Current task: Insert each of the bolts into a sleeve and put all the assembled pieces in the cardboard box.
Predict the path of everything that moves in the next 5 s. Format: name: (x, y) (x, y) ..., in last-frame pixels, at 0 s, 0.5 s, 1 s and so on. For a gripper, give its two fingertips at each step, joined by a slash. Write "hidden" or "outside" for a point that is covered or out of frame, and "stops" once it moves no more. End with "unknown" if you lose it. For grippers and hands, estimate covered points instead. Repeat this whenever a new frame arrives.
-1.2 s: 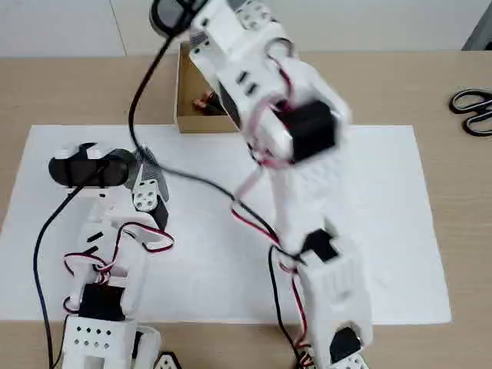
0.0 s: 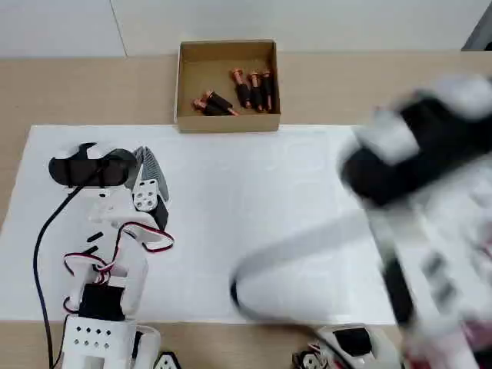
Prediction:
left gripper: (140, 148)/(146, 147) (140, 148)/(146, 147) (140, 148)/(146, 147) (144, 156)/(150, 156) (150, 170)/(156, 169) (155, 181)/(161, 180) (158, 188)/(164, 187) stops
right gripper: (371, 194)/(404, 177) (322, 176)/(348, 166) (296, 162)/(319, 155) (298, 168)/(319, 160) (302, 184)/(321, 177) (299, 201)/(315, 194) (297, 211)/(311, 204) stops

